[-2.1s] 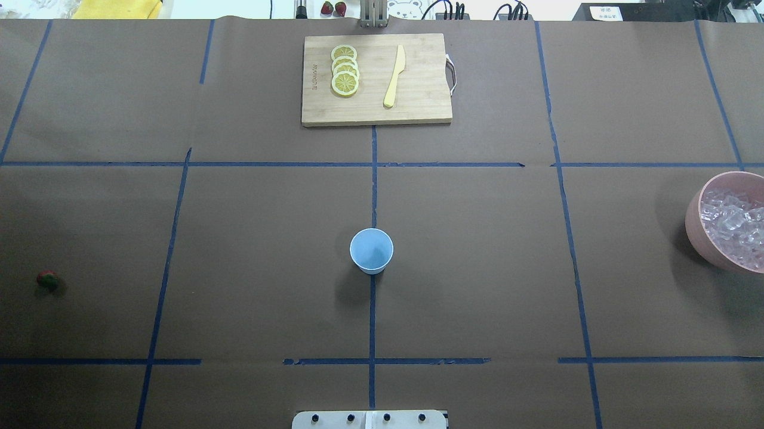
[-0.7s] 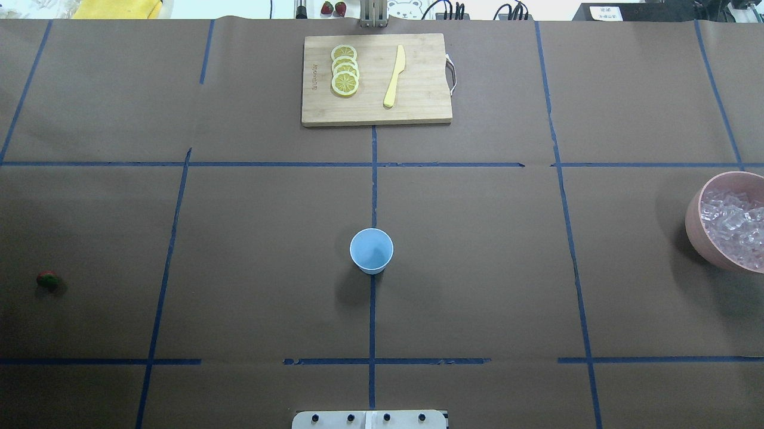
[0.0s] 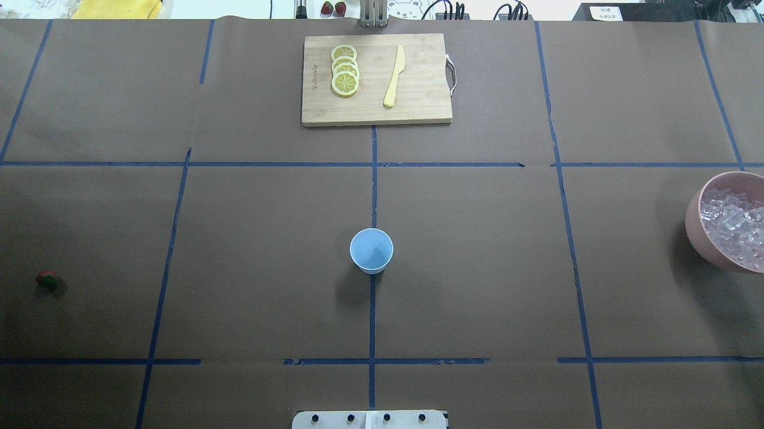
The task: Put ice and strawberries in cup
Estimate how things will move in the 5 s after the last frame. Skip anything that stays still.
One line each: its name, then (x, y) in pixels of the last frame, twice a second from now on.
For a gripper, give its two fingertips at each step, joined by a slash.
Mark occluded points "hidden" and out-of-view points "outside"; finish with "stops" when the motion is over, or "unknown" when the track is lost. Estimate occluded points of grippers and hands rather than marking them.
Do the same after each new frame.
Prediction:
clear ice cube: (754, 243) (754, 243) (754, 243) (752, 242) (750, 235) (749, 224) (749, 213) (663, 199) (551, 199) hidden hidden
robot's right gripper: outside (744, 236)/outside (734, 248)/outside (734, 248)/(759, 239) (737, 244)/(750, 238) (744, 237)/(757, 231) (738, 217)/(752, 212) (653, 199)/(668, 195) (531, 201)/(546, 199) (442, 206)/(460, 205) (358, 219)/(377, 219)

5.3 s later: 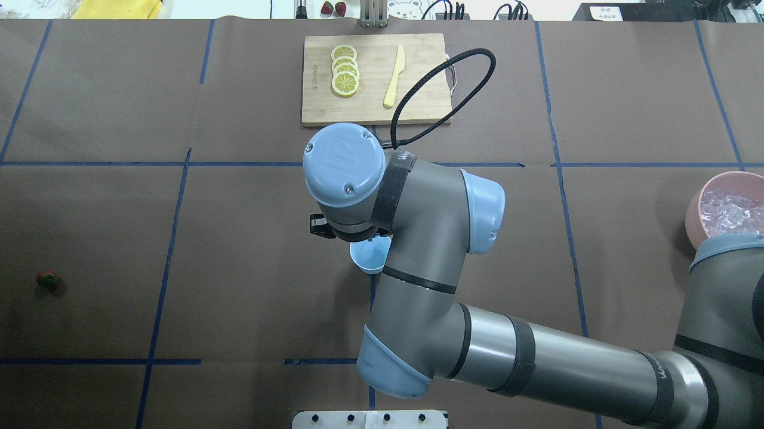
robot's right gripper: (345, 238)/(363, 238) (348, 248)/(366, 247) (338, 249)/(377, 247) (329, 239)/(382, 236) (354, 211)/(407, 207) (466, 187)/(516, 176) (600, 181)/(643, 165) (713, 198)/(750, 175) (755, 210)/outside (743, 213)/outside (713, 225)/(742, 203)

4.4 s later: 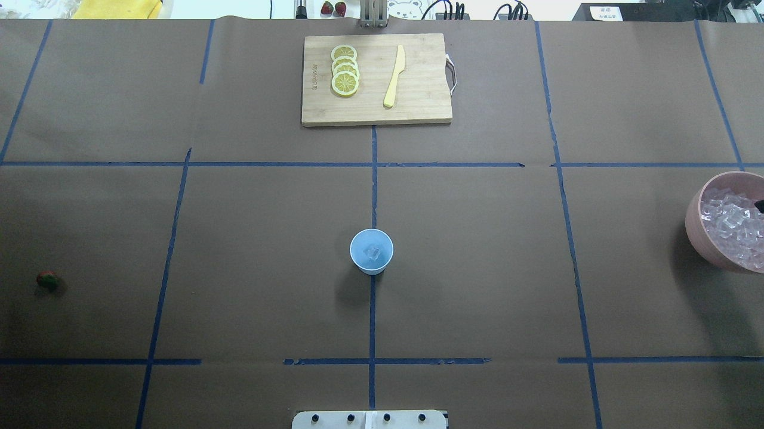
clear ice cube: (723, 231) (723, 231) (723, 231) (723, 231) (724, 230) (726, 227) (731, 221) (723, 191) (685, 166) (569, 174) (451, 196)
robot's right gripper: (746, 212)/outside (715, 224)/(744, 202) (708, 230)/(734, 209) (708, 233)/(733, 213) (705, 236)/(729, 217) (710, 232)/(718, 224) (716, 223)/(724, 216) (727, 190)/(739, 187) (669, 169)/(681, 168) (550, 175)/(563, 175) (433, 196)/(448, 196)

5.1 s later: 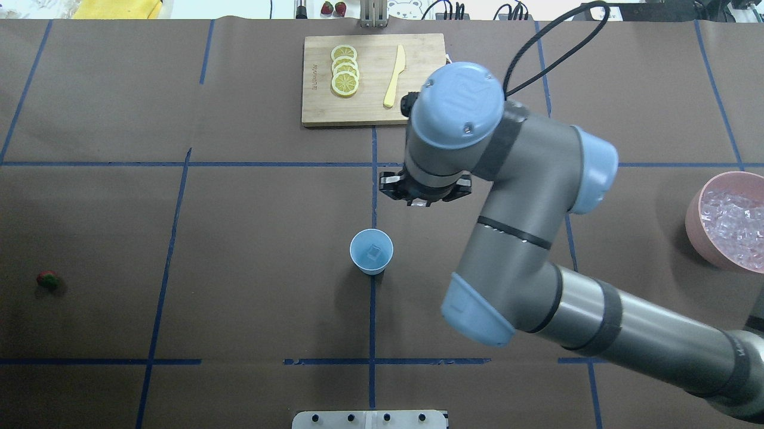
clear ice cube: (418, 203) hidden hidden (366, 259) stops
robot's right gripper: (407, 203)/(422, 203) (353, 233)/(367, 234) (353, 246)/(367, 246) (347, 246)/(378, 247) (361, 235)/(413, 233) (460, 229)/(510, 216) (588, 208)/(632, 188) (719, 209)/(758, 186) outside (754, 213)/outside (730, 226)/outside

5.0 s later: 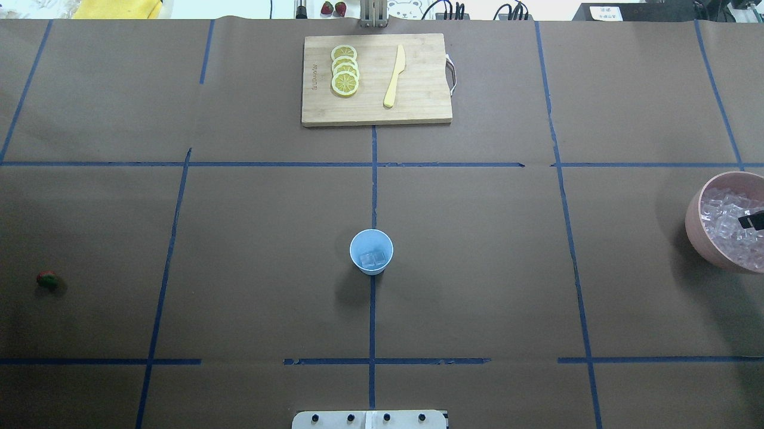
clear ice cube: (743, 224) (743, 224) (746, 216) (750, 207) (731, 193) (678, 170) hidden hidden hidden hidden hidden
robot's right gripper: (730, 226)/outside (728, 229)/(758, 216) (729, 225)/(750, 216) (736, 219)/(746, 215) (738, 198)/(749, 194) (686, 173)/(699, 170) (531, 186)/(544, 186) (416, 214)/(431, 214) (359, 231)/(374, 231) (360, 238)/(374, 238) (342, 243)/(387, 242)

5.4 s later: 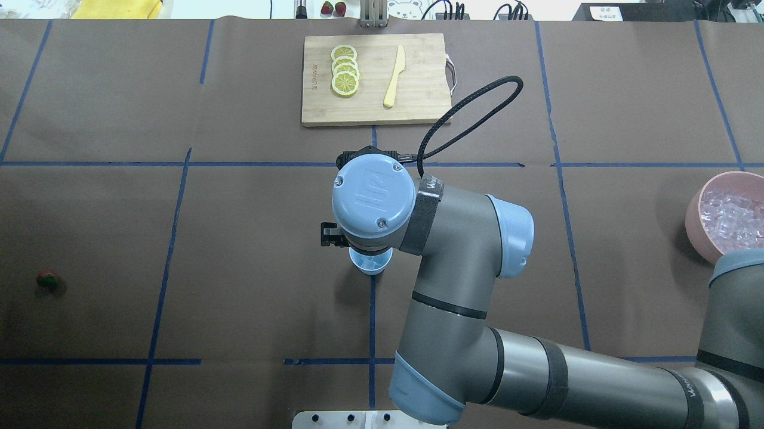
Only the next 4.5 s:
robot's left gripper: outside outside outside outside outside outside outside outside outside outside/(2, 244)
robot's right gripper: (340, 243)/(391, 242) (370, 222)/(422, 222) (473, 193)/(522, 184) (636, 177)/(680, 158) outside outside outside outside stops

